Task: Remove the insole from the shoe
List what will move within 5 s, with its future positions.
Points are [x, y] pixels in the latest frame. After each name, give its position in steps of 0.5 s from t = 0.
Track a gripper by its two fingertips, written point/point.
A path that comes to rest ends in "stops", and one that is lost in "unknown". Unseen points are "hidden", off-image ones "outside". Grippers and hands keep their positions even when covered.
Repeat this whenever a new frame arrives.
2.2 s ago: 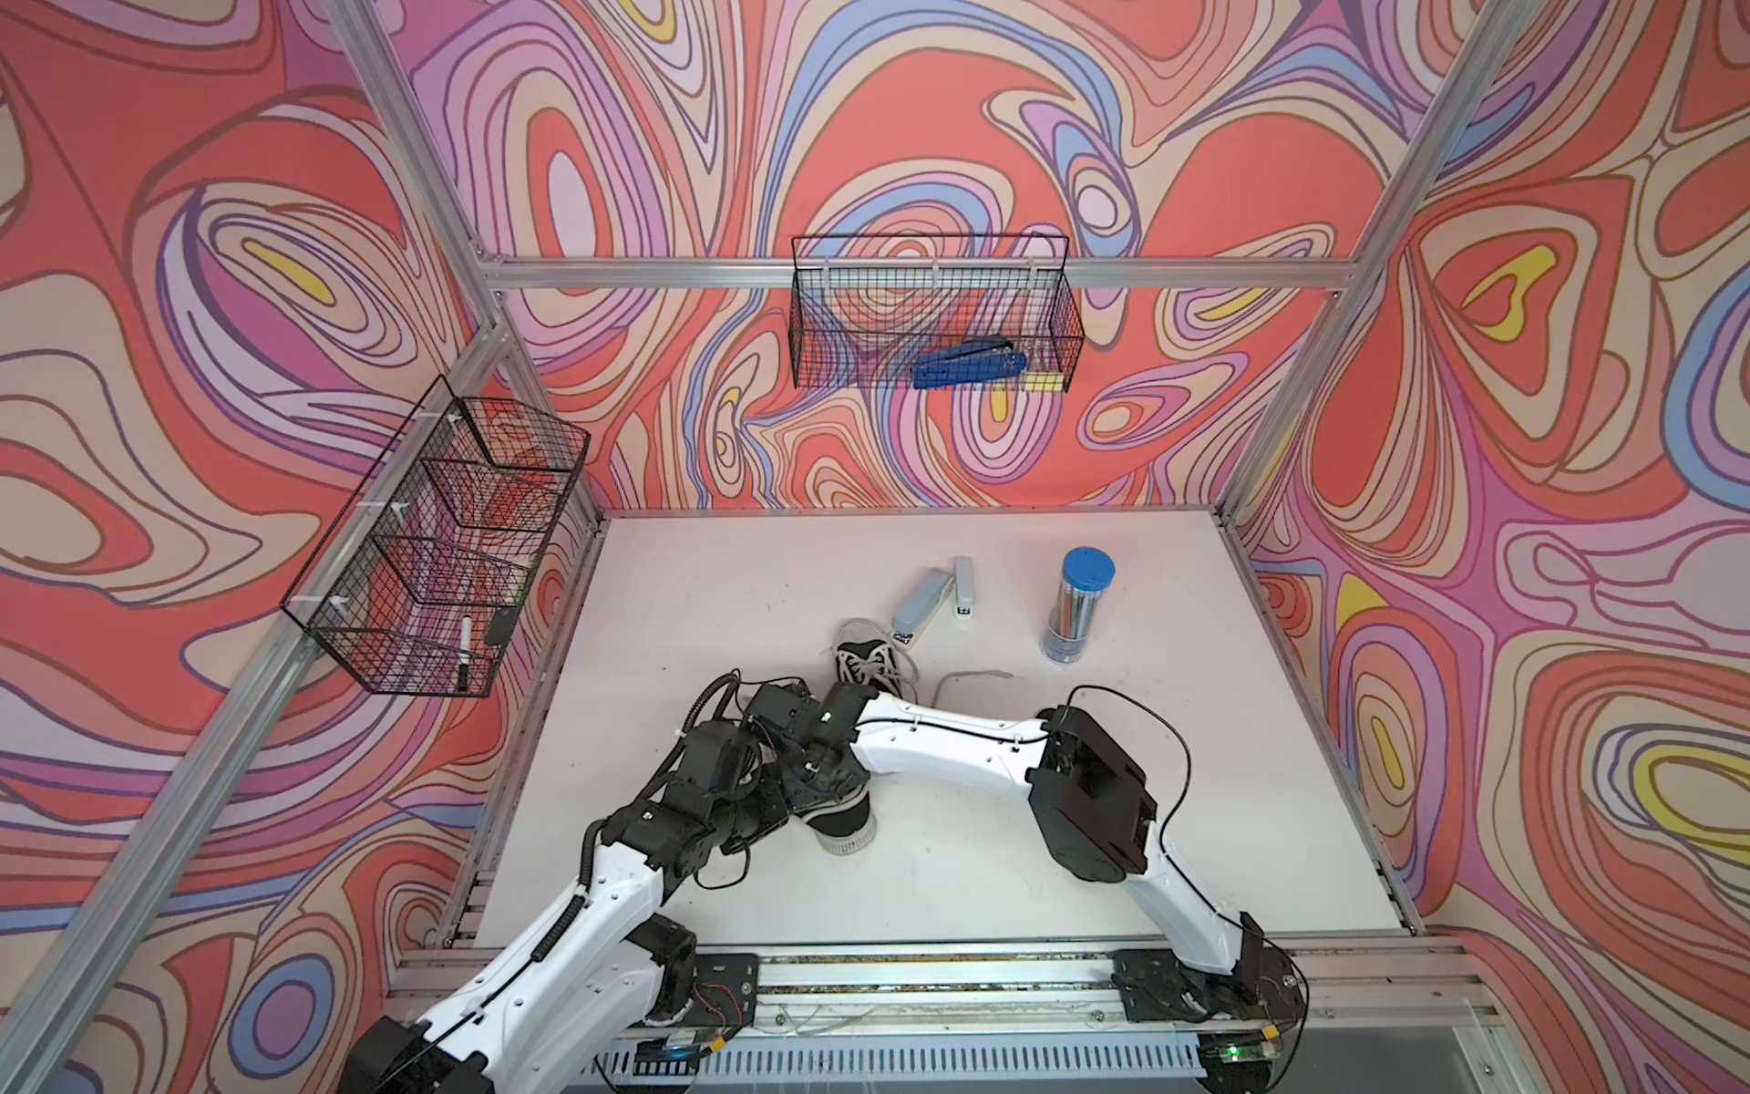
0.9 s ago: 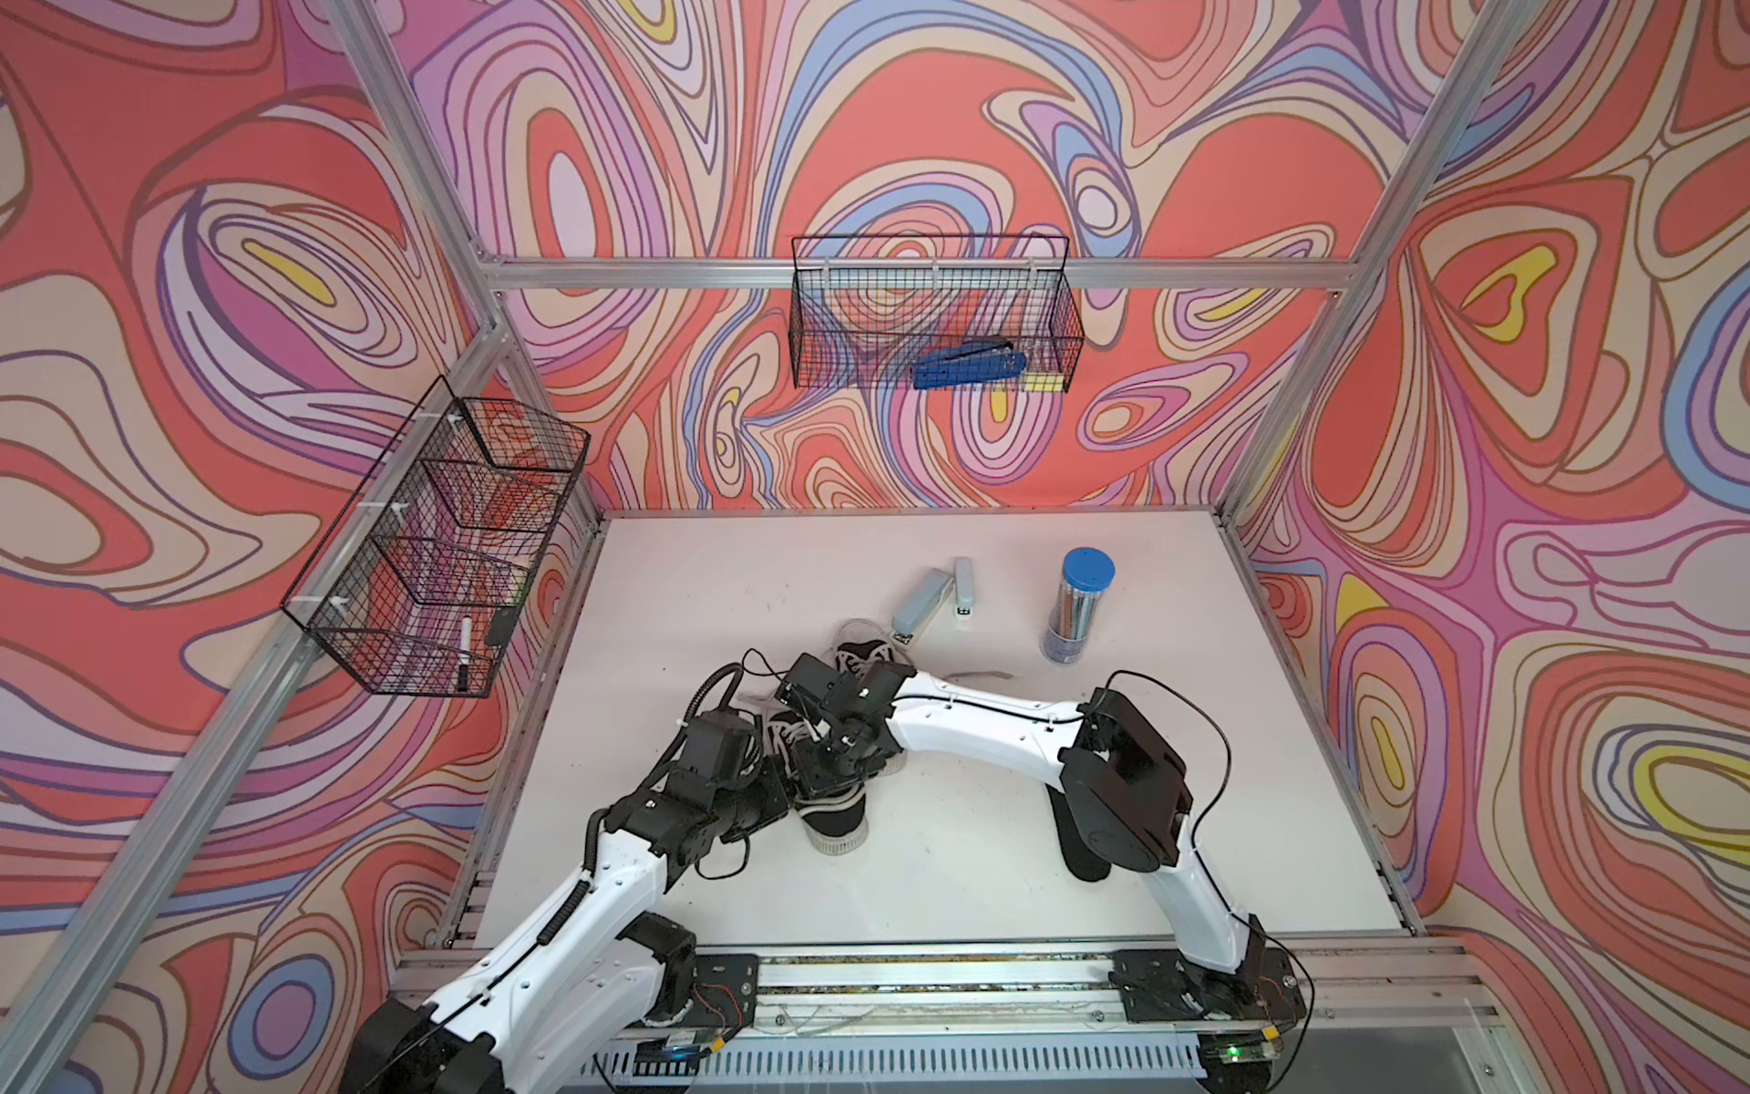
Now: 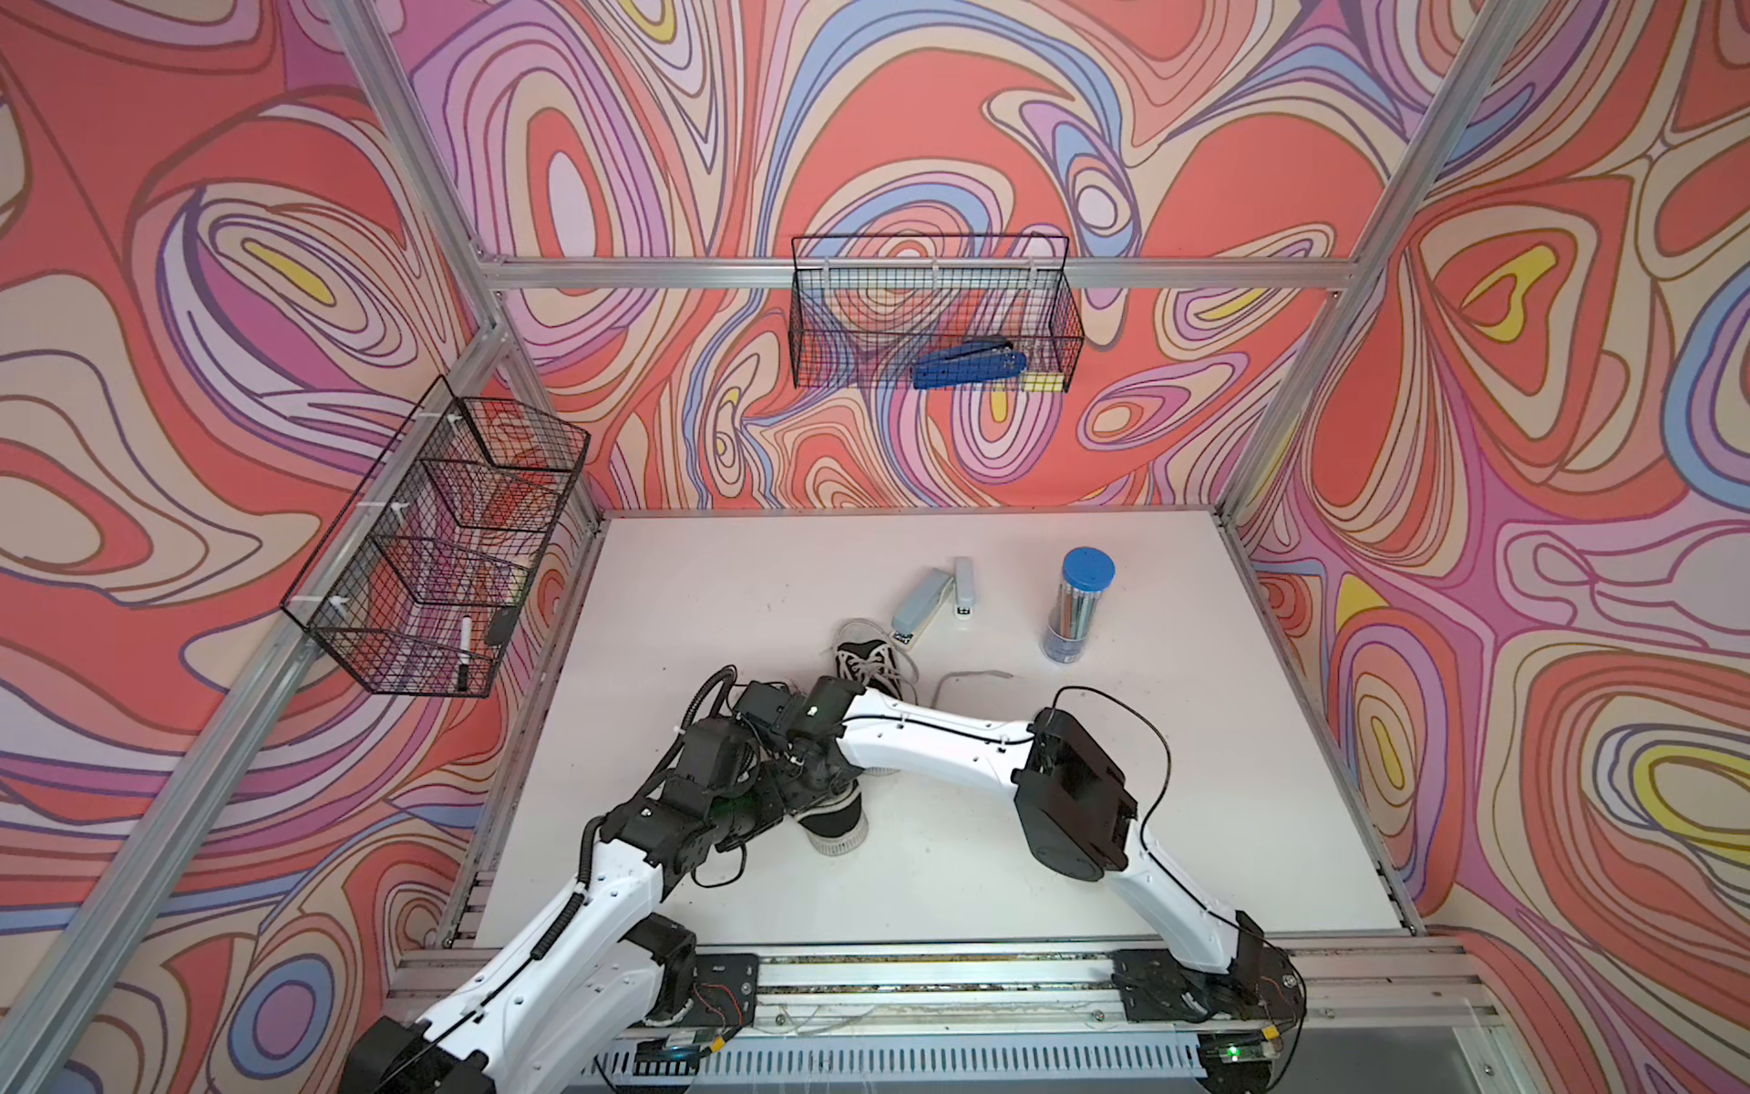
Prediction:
black and gray sneaker: [812, 777] [812, 777] [808, 768] [807, 757] [804, 750] [807, 743] stops
black insole: [815, 777] [815, 777] [810, 768] [809, 759] [807, 753] [809, 746] stops
robot's left gripper: [785, 795]/[785, 795] [784, 796]/[784, 796] [787, 788]/[787, 788] [784, 778]/[784, 778] [775, 777]/[775, 777] [766, 761]/[784, 754] [804, 751]/[811, 748] [803, 764]/[814, 760] [803, 771]/[813, 767] [803, 764]/[803, 764] [807, 756]/[808, 756]
robot's right gripper: [816, 793]/[826, 788] [815, 786]/[817, 785] [817, 770]/[818, 769] [814, 755]/[815, 756] [810, 748]/[811, 749] [810, 744]/[811, 744] [809, 745]/[809, 746] [807, 743]/[808, 743] [798, 747]/[799, 747] [798, 722]/[833, 726] [810, 822]/[854, 783]

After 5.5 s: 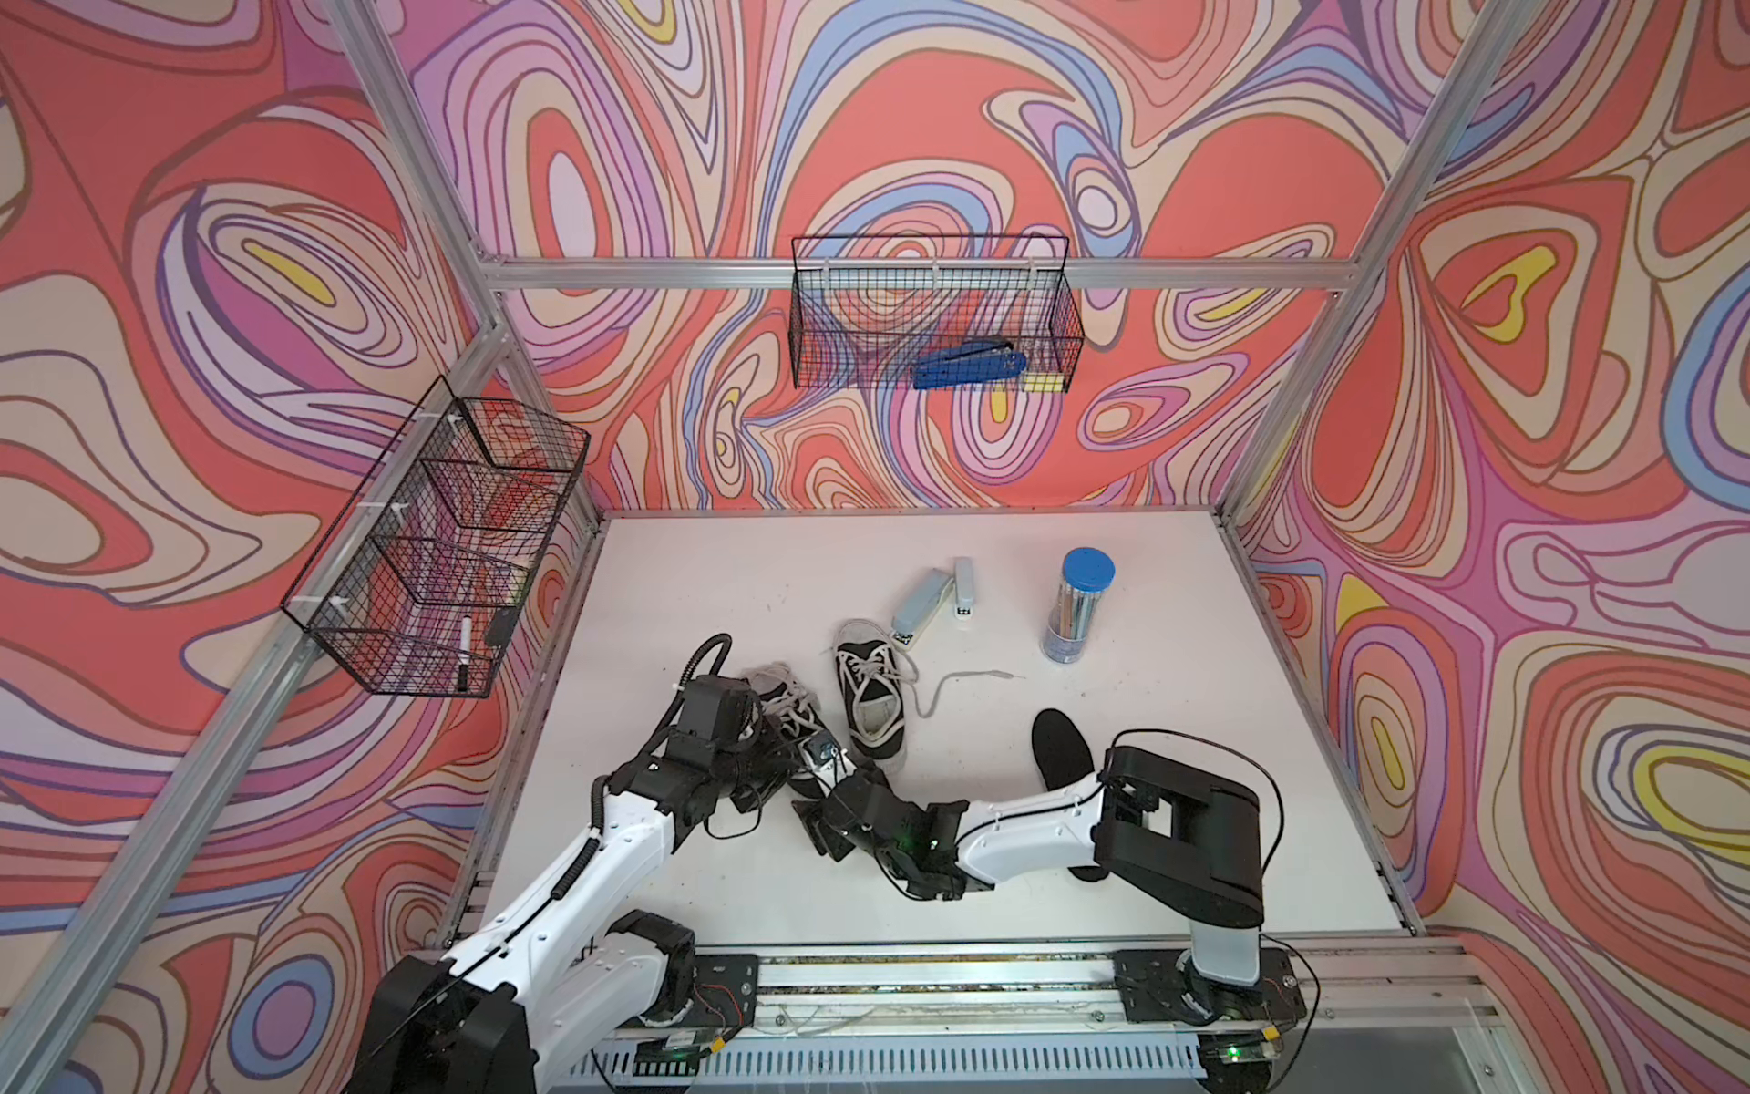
robot's left gripper: [805, 754]/[805, 753] [801, 720]/[801, 719] [799, 766]/[799, 765] [805, 746]/[805, 745] [807, 743]/[807, 743] [806, 743]/[806, 743] [799, 745]/[799, 741] [747, 784]/[757, 768] [775, 770]/[789, 752] [780, 763]/[788, 754] [777, 755]/[777, 755]
robot's right gripper: [798, 802]/[836, 770] [801, 805]/[841, 773] [802, 819]/[856, 774] [822, 734]/[859, 754] [822, 721]/[842, 755] [812, 715]/[833, 757] [816, 739]/[816, 741] [817, 727]/[817, 728] stops

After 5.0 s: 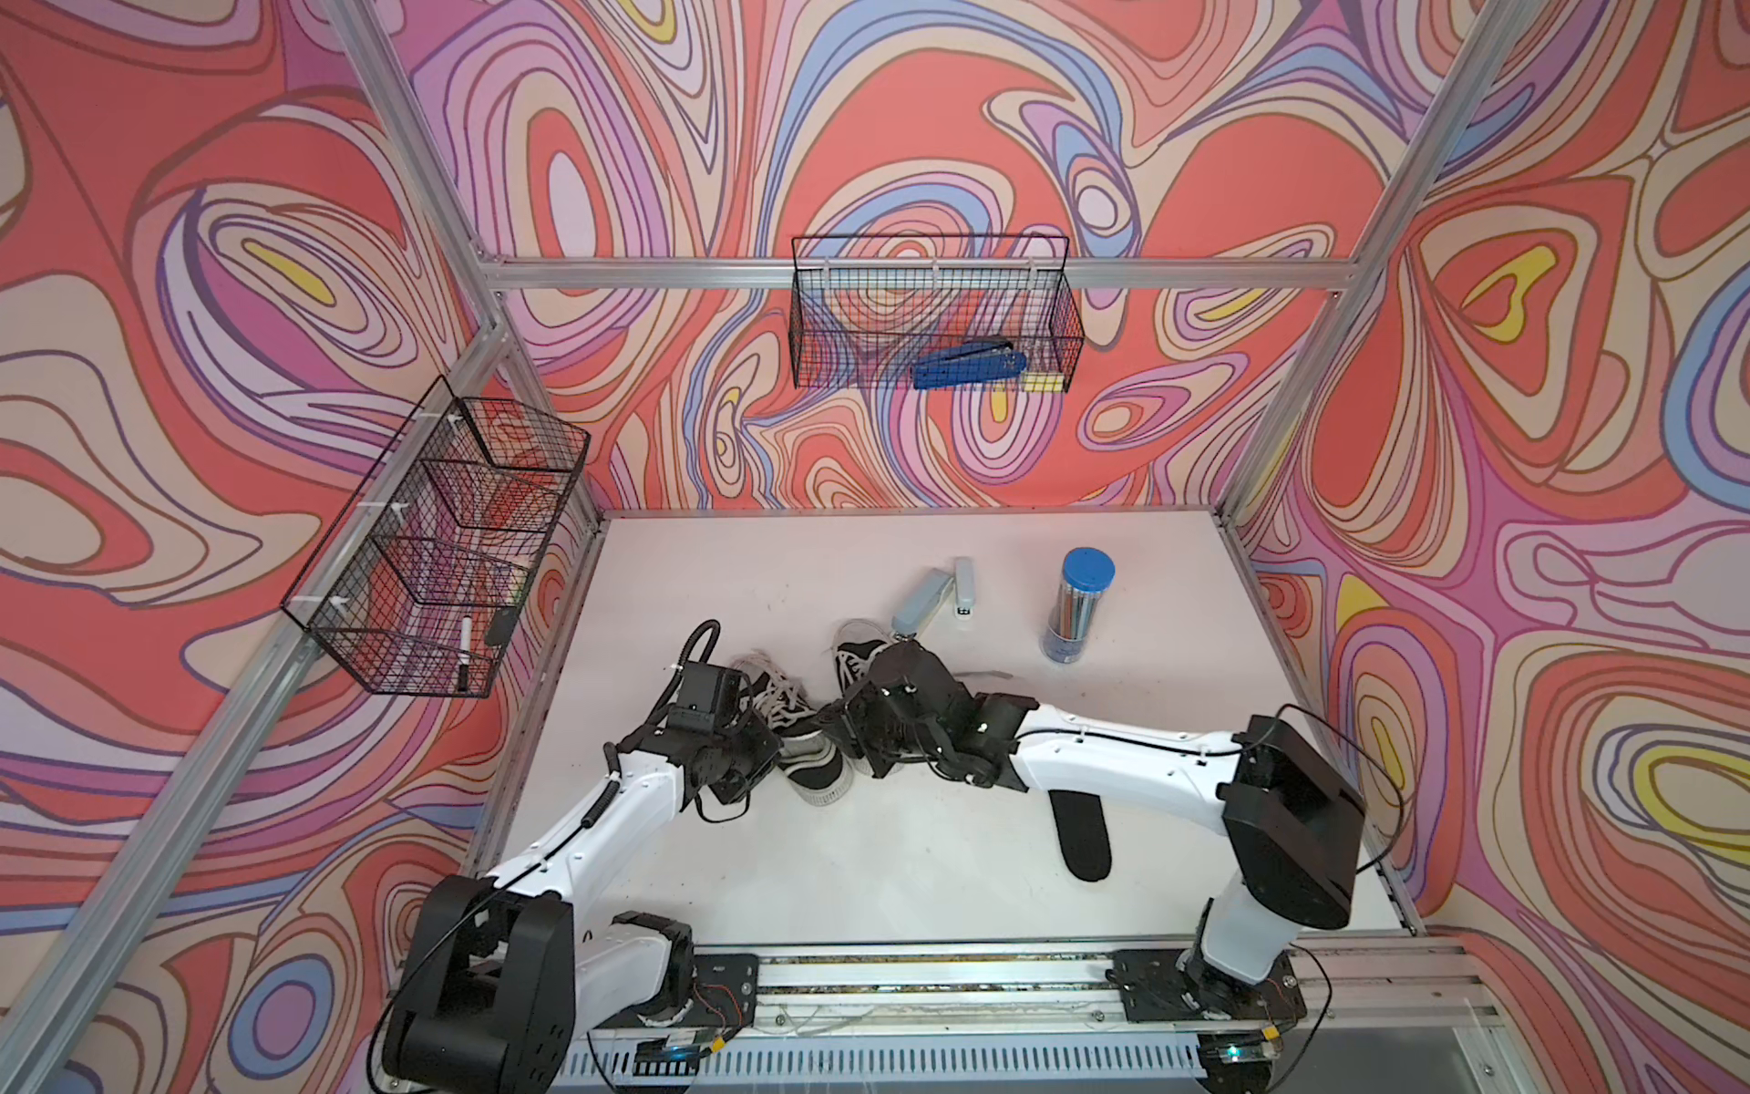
black insole: [796, 730] [875, 687] [996, 761] [996, 791] [991, 800] [993, 807] [994, 806] [1012, 801] stops
robot's left gripper: [777, 755]/[777, 755] [770, 747]/[770, 747] [772, 747]/[772, 747] [772, 747]/[772, 747] [774, 746]/[774, 746] [774, 746]/[774, 746] [780, 744]/[780, 744] [794, 729]/[794, 729] [732, 696]/[775, 682] [608, 684]/[675, 659] [657, 680]/[721, 669]
robot's right gripper: [814, 722]/[815, 723] [903, 712]/[904, 713] [1034, 788]/[1036, 789] [1020, 817]/[1042, 836] [965, 829]/[1033, 825] [963, 830]/[1025, 801] [971, 815]/[1012, 807] [978, 806]/[1042, 801] [1050, 687]/[1119, 707] [1175, 656]/[1237, 690] [1112, 641]/[1172, 650]

